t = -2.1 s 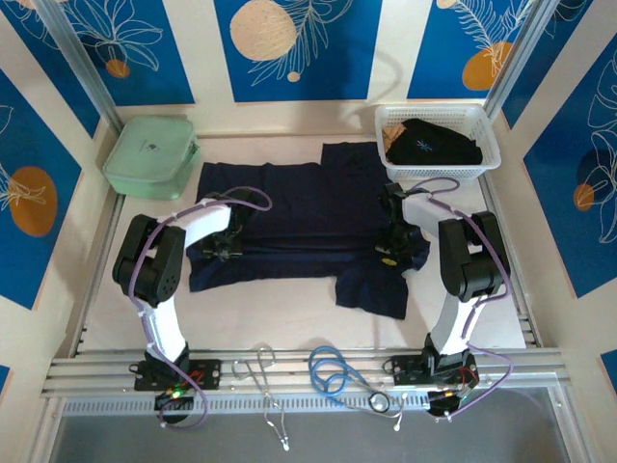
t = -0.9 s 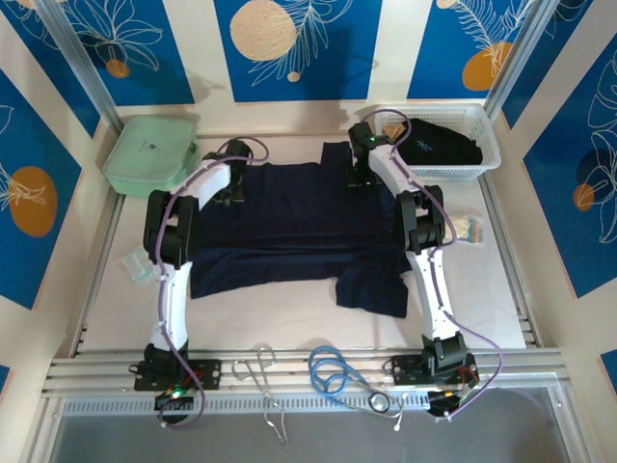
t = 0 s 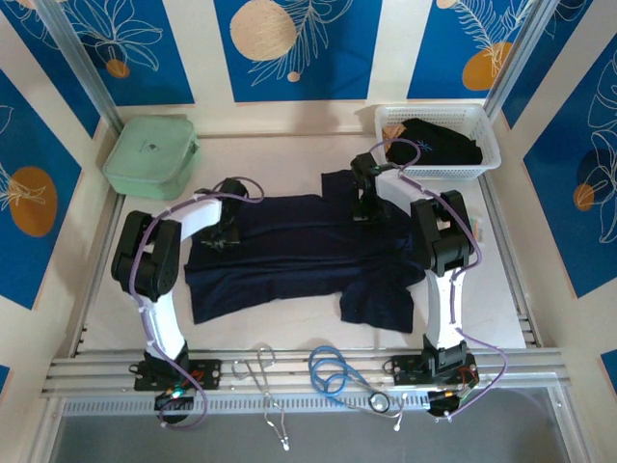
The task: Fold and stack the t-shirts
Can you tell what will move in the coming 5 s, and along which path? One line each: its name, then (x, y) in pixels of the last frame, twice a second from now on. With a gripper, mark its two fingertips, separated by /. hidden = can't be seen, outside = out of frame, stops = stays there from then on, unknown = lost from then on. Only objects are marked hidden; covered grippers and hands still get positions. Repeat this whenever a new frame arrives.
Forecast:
robot's left gripper: (202, 231)/(210, 234) (184, 187)/(199, 191) (184, 183)/(196, 188) (175, 193)/(187, 197) (181, 194)/(191, 198) (186, 199)/(187, 199) (184, 187)/(185, 187) (176, 197)/(176, 197) (171, 204)/(172, 204) (176, 205)/(177, 205) (181, 204)/(182, 204)
robot's right gripper: (374, 220)/(374, 220) (375, 216)/(375, 216) (392, 215)/(392, 215) (397, 224)/(397, 224) (397, 225)/(397, 225) (373, 194)/(387, 195) (366, 180)/(374, 180) (347, 200)/(348, 200) (339, 209)/(344, 208) (342, 178)/(354, 175) (341, 184)/(353, 180)

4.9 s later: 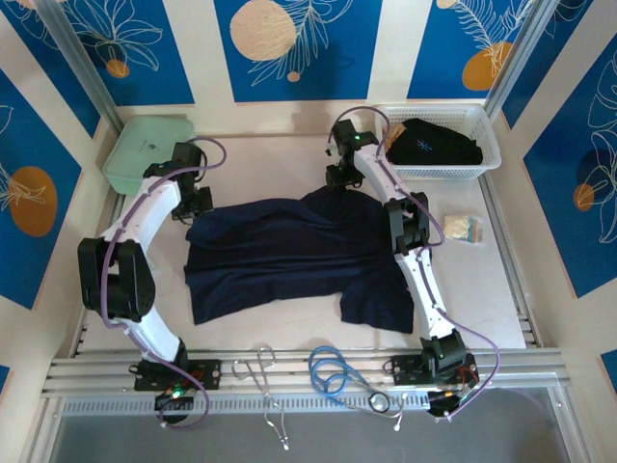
navy blue t-shirt: (309, 255) (309, 255) (309, 255) (309, 255) (298, 218) (302, 215) (303, 285) (286, 309) (283, 264) (283, 227) (282, 214)
robot's left gripper: (181, 204)/(182, 204) (181, 204)/(182, 204) (183, 206)/(183, 206) (184, 206)/(184, 206) (149, 140)/(150, 140) (72, 157)/(74, 157) (43, 205)/(45, 205) (1, 206)/(3, 206) (97, 137)/(98, 137) (161, 124)/(162, 124) (169, 128)/(170, 128)
robot's right gripper: (341, 184)/(353, 181) (341, 181)/(351, 177) (343, 183)/(349, 181) (349, 184)/(349, 184) (401, 109)/(401, 109) (502, 135)/(503, 135) (510, 210)/(510, 210) (518, 210)/(518, 210) (419, 81)/(419, 81) (371, 91)/(371, 91) (366, 98)/(366, 98)

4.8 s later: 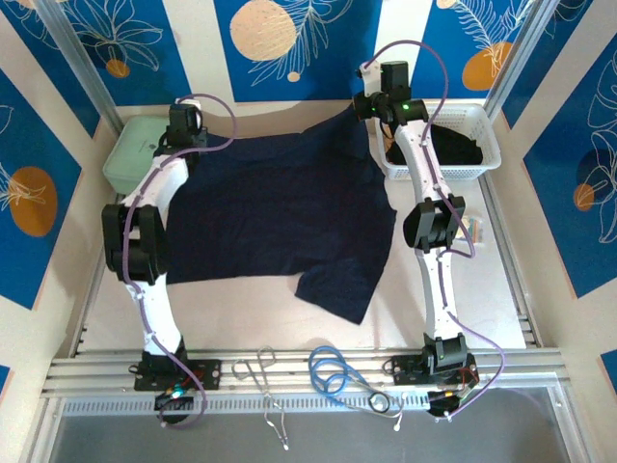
navy blue t-shirt: (282, 210) (282, 219) (282, 225) stops
robot's left gripper: (169, 129)/(170, 129) (168, 148)/(168, 148) (163, 160)/(163, 160) (163, 173)/(169, 174) (143, 180)/(175, 183) (127, 171)/(164, 171) (121, 185)/(161, 183) (123, 189)/(163, 187) (125, 189)/(164, 187) stops
robot's right gripper: (367, 97)/(367, 97) (367, 124)/(368, 124) (376, 155)/(376, 155) (376, 188)/(376, 188) (362, 225)/(373, 225) (352, 177)/(363, 177) (339, 178)/(348, 178) (335, 181)/(344, 181) (335, 179)/(342, 179) (339, 179)/(339, 179) (323, 189)/(323, 189)

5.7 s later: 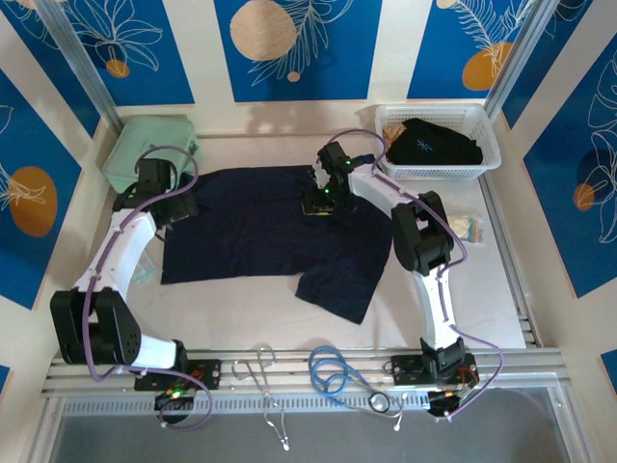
navy blue t-shirt: (282, 228) (282, 228) (282, 228) (282, 228) (283, 228) (284, 228) (285, 227) (285, 227) (285, 227) (288, 231) (295, 240)
robot's left gripper: (127, 207)/(165, 205) (128, 268)/(152, 261) (145, 280)/(159, 275) (138, 278)/(151, 273) (145, 275)/(153, 272) (154, 266)/(155, 266) (161, 255)/(162, 255) (170, 248)/(171, 248) (167, 245)/(168, 245) (168, 252)/(168, 252) (163, 265)/(164, 265)
robot's right gripper: (315, 210)/(324, 210) (345, 211)/(355, 211) (349, 226)/(359, 225) (348, 224)/(358, 224) (349, 224)/(359, 224) (355, 209)/(366, 207) (346, 272)/(351, 257) (379, 325)/(372, 306) (367, 322)/(363, 312) (372, 310)/(372, 310) (389, 320)/(389, 319)

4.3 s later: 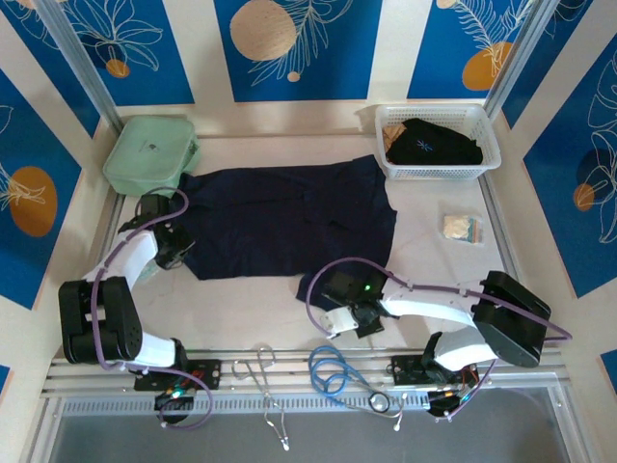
navy blue t-shirt: (285, 227) (293, 237) (299, 245) (296, 239) (293, 229) (291, 221) stops
robot's left gripper: (168, 248)/(168, 248) (166, 260)/(166, 259) (160, 273)/(161, 272) (152, 265)/(153, 265) (151, 251)/(152, 251) (154, 240)/(155, 240) (157, 241)/(158, 241) (157, 237)/(158, 237) (159, 238)/(159, 238) (158, 237)/(159, 237) (161, 232)/(163, 231)
robot's right gripper: (365, 313)/(365, 313) (385, 317)/(384, 317) (393, 321)/(393, 320) (387, 275)/(387, 275) (382, 222)/(382, 222) (375, 194)/(375, 194) (372, 187)/(372, 187) (370, 181)/(370, 181) (364, 176)/(364, 176) (365, 175)/(365, 175) (368, 176)/(372, 171)

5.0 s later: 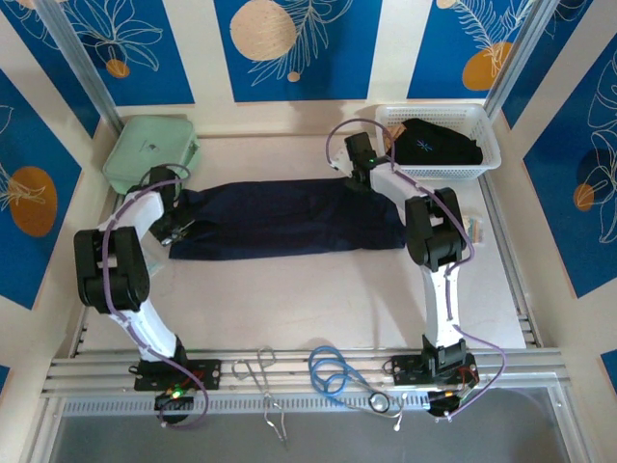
navy blue t-shirt: (290, 217) (290, 217) (290, 217) (290, 217) (282, 218) (272, 230) (277, 240) (275, 244) (279, 244) (289, 242) (294, 241)
robot's left gripper: (162, 232)/(163, 231) (152, 251)/(163, 242) (157, 211)/(169, 204) (218, 182)/(221, 182) (205, 206)/(206, 206) (217, 236)/(219, 236) (242, 253)/(245, 253) (210, 256)/(221, 257) (209, 278)/(215, 279) (235, 293)/(242, 292) (257, 299)/(266, 298)
robot's right gripper: (368, 176)/(372, 171) (373, 197)/(380, 191) (384, 227)/(393, 228) (385, 238)/(385, 238) (374, 215)/(374, 215) (355, 193)/(356, 193) (334, 177)/(335, 177) (341, 191)/(342, 191) (333, 217)/(333, 217) (338, 198)/(338, 198) (343, 193)/(344, 193)

